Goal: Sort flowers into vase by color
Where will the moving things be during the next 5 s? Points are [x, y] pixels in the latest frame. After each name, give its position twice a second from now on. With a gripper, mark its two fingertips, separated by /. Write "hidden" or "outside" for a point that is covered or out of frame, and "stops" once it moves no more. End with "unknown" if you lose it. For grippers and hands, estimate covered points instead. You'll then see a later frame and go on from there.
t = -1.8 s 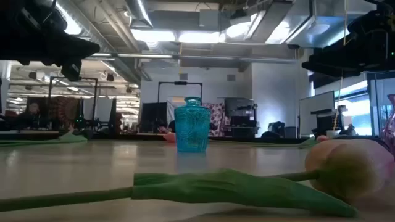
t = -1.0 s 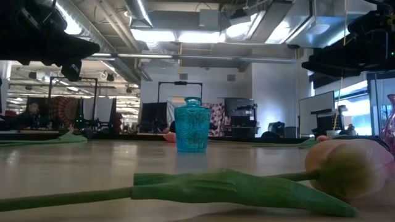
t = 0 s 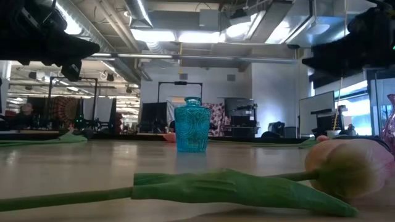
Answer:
pink tulip with green stem: [205, 140] [205, 140] [205, 140] [205, 140] [205, 140] [205, 140] [206, 140] [204, 96] [238, 41] [293, 19] [334, 25]
right gripper: [302, 60]/[302, 62] [299, 24]/[288, 46] [251, 41]/[249, 58] [216, 82]/[222, 88] [206, 116]/[214, 118] [212, 137]/[217, 137] [217, 143]/[219, 142] [210, 99]/[213, 99] [234, 38]/[237, 39] [283, 10]/[285, 13] [325, 16]/[326, 19]

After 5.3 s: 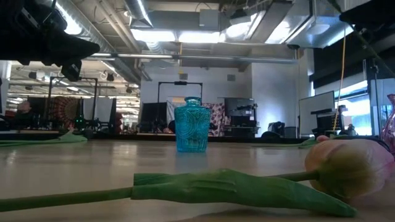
pink tulip with green stem: [351, 26] [341, 34] [346, 28] [341, 33] [342, 33] [342, 33] [342, 34] [342, 38] [343, 40] stops
left gripper: [99, 46]/[99, 49] [99, 46]/[99, 49] [96, 38]/[96, 42] outside outside outside outside [318, 2]/[310, 15] [319, 3]/[312, 16] stops
right gripper: [339, 16]/[340, 19] [332, 28]/[333, 31] [337, 24]/[338, 26] [336, 31]/[337, 34] [336, 31]/[338, 34] [337, 31]/[338, 34] [336, 33]/[338, 35] [335, 36]/[336, 39] [337, 37]/[339, 40] [341, 38]/[342, 41] [344, 38]/[345, 41]

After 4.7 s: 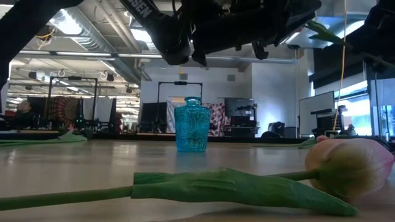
pink tulip with green stem: [344, 43] [345, 38] [346, 35] [346, 29] [347, 17] [343, 18] [340, 21] [343, 31] [350, 34] [365, 24] hidden
left gripper: [321, 4]/[315, 16] [320, 7]/[314, 19] [316, 10]/[317, 27] [316, 8]/[320, 27] [320, 0]/[322, 7] [328, 2]/[325, 9] [339, 10]/[332, 19] [351, 24]/[342, 33] [361, 22]/[352, 29] [373, 12]/[365, 19] outside
right gripper: [343, 38]/[344, 41] [344, 37]/[346, 40] [346, 36]/[348, 39] [344, 28]/[345, 32] [335, 10]/[336, 14] [331, 9]/[333, 13] [335, 7]/[340, 18] [345, 6]/[355, 26] [347, 7]/[356, 26] outside outside

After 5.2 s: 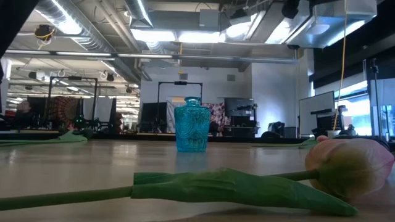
pink tulip with green stem: [297, 144] [297, 144] [297, 144] [297, 144] [297, 144] [297, 144] [294, 143] [283, 136] [258, 138] [241, 143] [248, 143]
blue glass vase: [192, 126] [192, 126] [192, 126] [192, 126] [192, 126] [192, 126] [192, 126] [192, 126] [164, 125] [136, 124] [136, 124]
left gripper: outside [379, 2]/[373, 1] [347, 56]/[330, 63] [320, 79]/[307, 85] [280, 122]/[272, 125] [262, 144]/[254, 144] [255, 146]/[251, 145] [242, 124]/[238, 123] [210, 131]/[207, 130] [203, 143]/[197, 142] [241, 137]/[230, 137]

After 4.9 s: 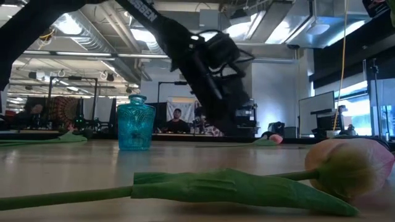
pink tulip with green stem: [390, 6] [390, 6] [390, 6] [389, 12] [388, 15] [389, 12] stops
pink tulip with green stem: [248, 143] [248, 143] [246, 128] [288, 79] [319, 76] [322, 113] [324, 149] [321, 147] [306, 72] hidden hidden
left gripper: [242, 136]/[230, 136] [239, 144]/[233, 143] [235, 126]/[232, 125] [257, 58]/[254, 59] [278, 52]/[276, 53] [289, 102]/[286, 102] [299, 151]/[295, 150] [286, 147]/[282, 146] [276, 75]/[273, 76] [272, 23]/[269, 26] [270, 7]/[268, 9]

